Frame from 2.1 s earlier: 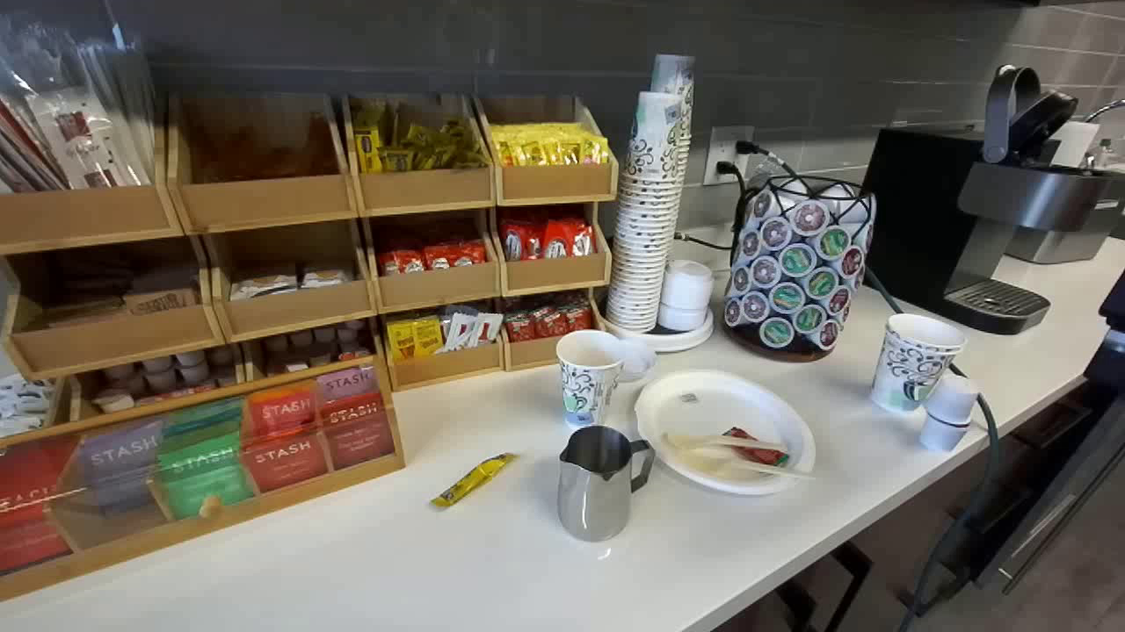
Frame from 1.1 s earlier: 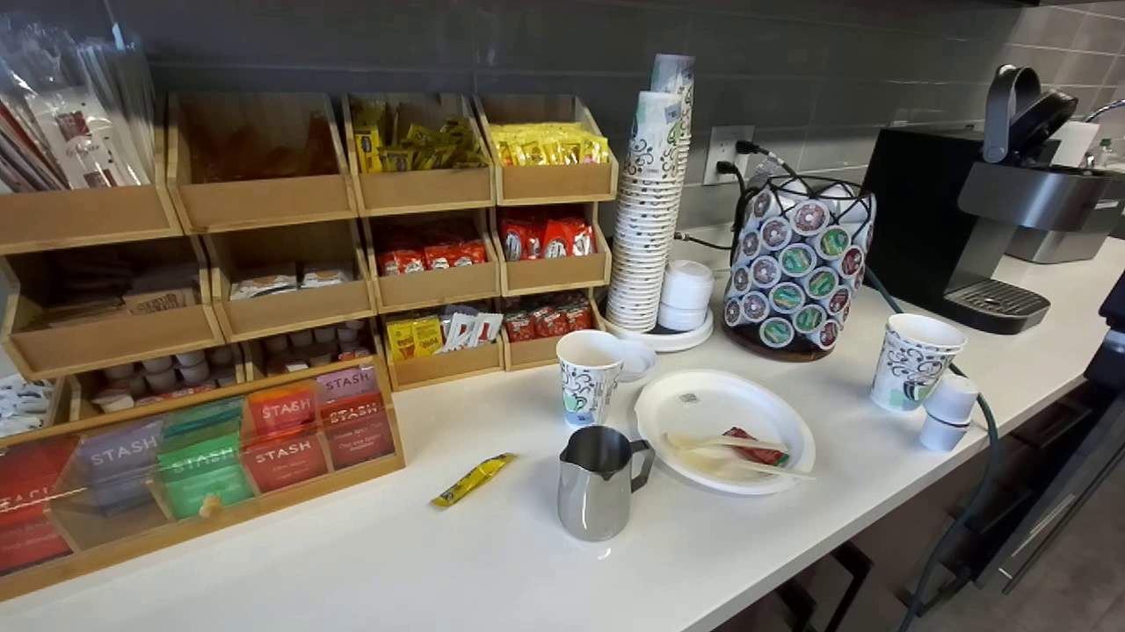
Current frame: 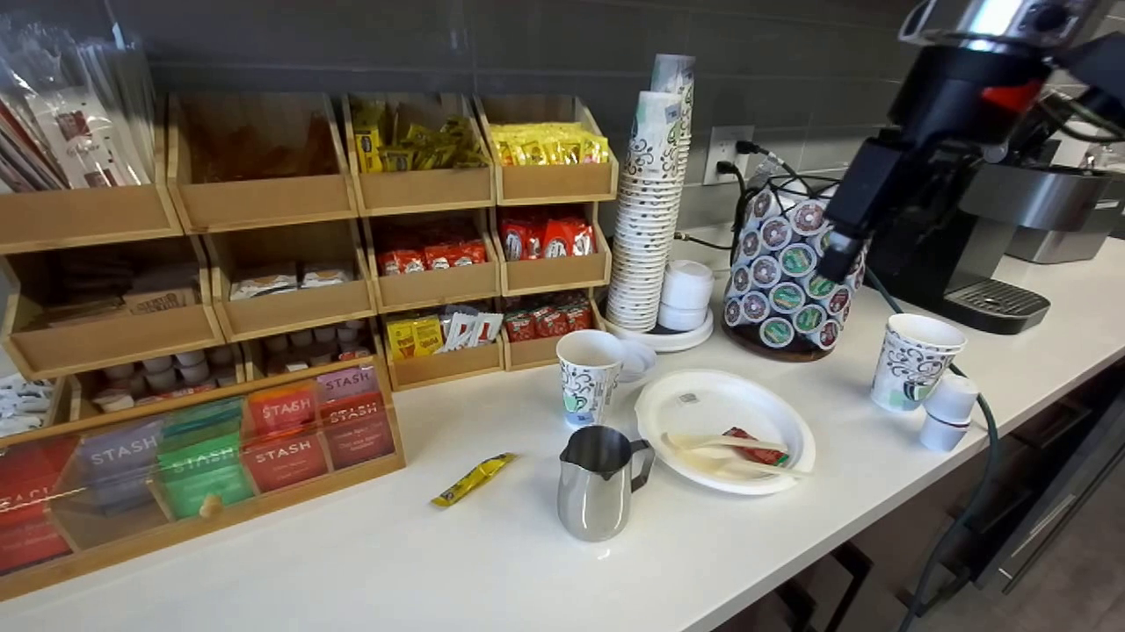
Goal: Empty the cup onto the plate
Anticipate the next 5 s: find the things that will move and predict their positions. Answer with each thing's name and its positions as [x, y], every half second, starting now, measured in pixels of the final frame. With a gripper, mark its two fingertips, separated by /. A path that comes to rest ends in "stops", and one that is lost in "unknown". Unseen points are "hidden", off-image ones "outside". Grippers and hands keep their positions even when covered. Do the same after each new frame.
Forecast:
patterned paper cup: [589, 377] [589, 377] [589, 377] [589, 377] [589, 377] [589, 377] [586, 377] [574, 364] [617, 347] [748, 344] [887, 338]
gripper: [877, 272]/[826, 280] [792, 297]/[740, 308] [761, 305]/[683, 306] [705, 335]/[629, 332] [669, 360]/[607, 356] [649, 368]/[596, 363] [618, 374]/[607, 372] [602, 349]/[599, 349] [622, 324]/[618, 324] [787, 326]/[782, 327] [962, 313]/[956, 314]

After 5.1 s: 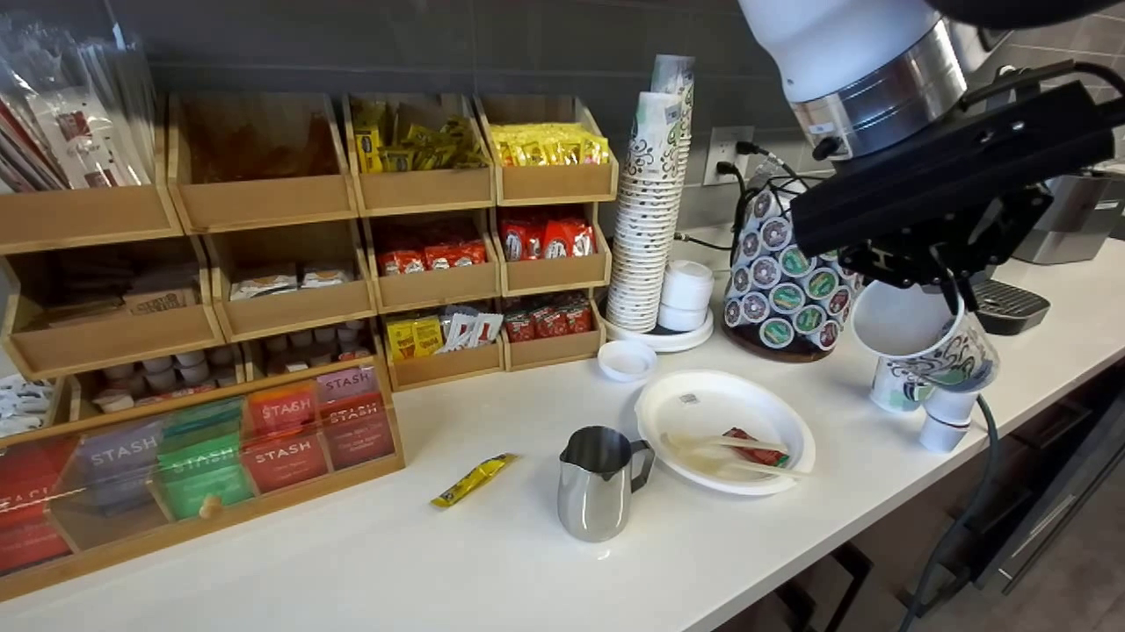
patterned paper cup: [925, 337] [885, 297] [846, 256] [825, 242] [804, 227] [752, 241] [748, 287] [772, 323] [771, 334] [794, 340] [813, 347]
gripper: [965, 305]/[959, 306] [903, 263]/[898, 266] [845, 228]/[842, 231] [790, 197]/[789, 201] [797, 196]/[795, 199] [790, 202]/[786, 205] [760, 258]/[756, 259] [818, 307]/[813, 308] [806, 316]/[802, 316] [828, 330]/[824, 329] [846, 337]/[842, 336]

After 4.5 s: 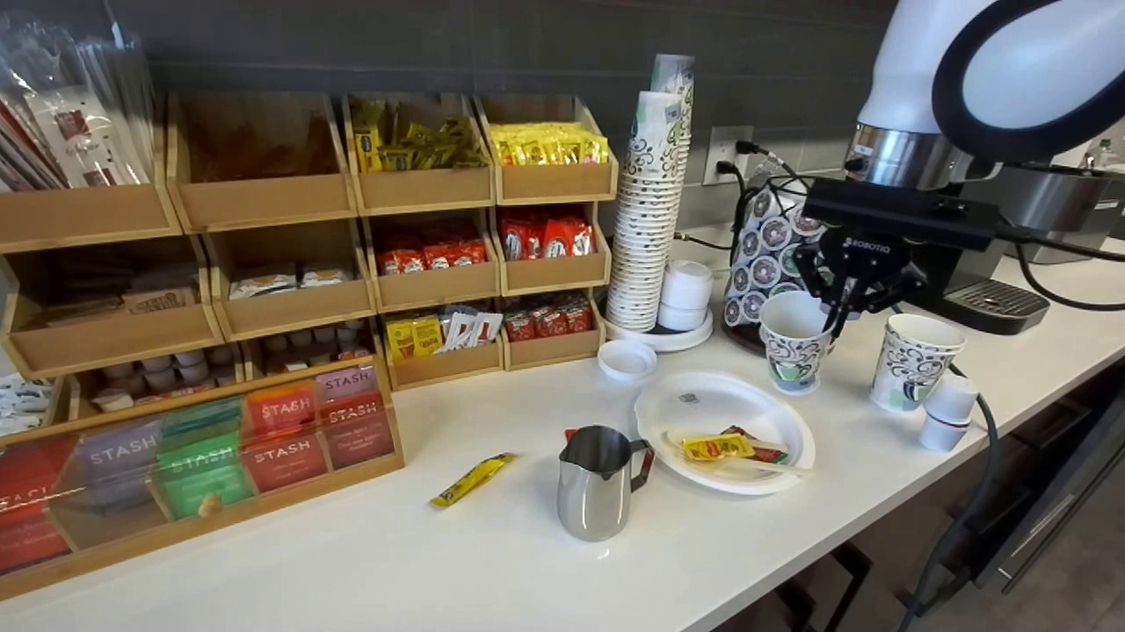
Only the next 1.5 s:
patterned paper cup: [796, 341] [814, 347] [828, 363] [840, 379]
gripper: [832, 332]/[828, 331] [848, 338]/[844, 337] [866, 354]/[863, 352] [885, 367]/[853, 348]

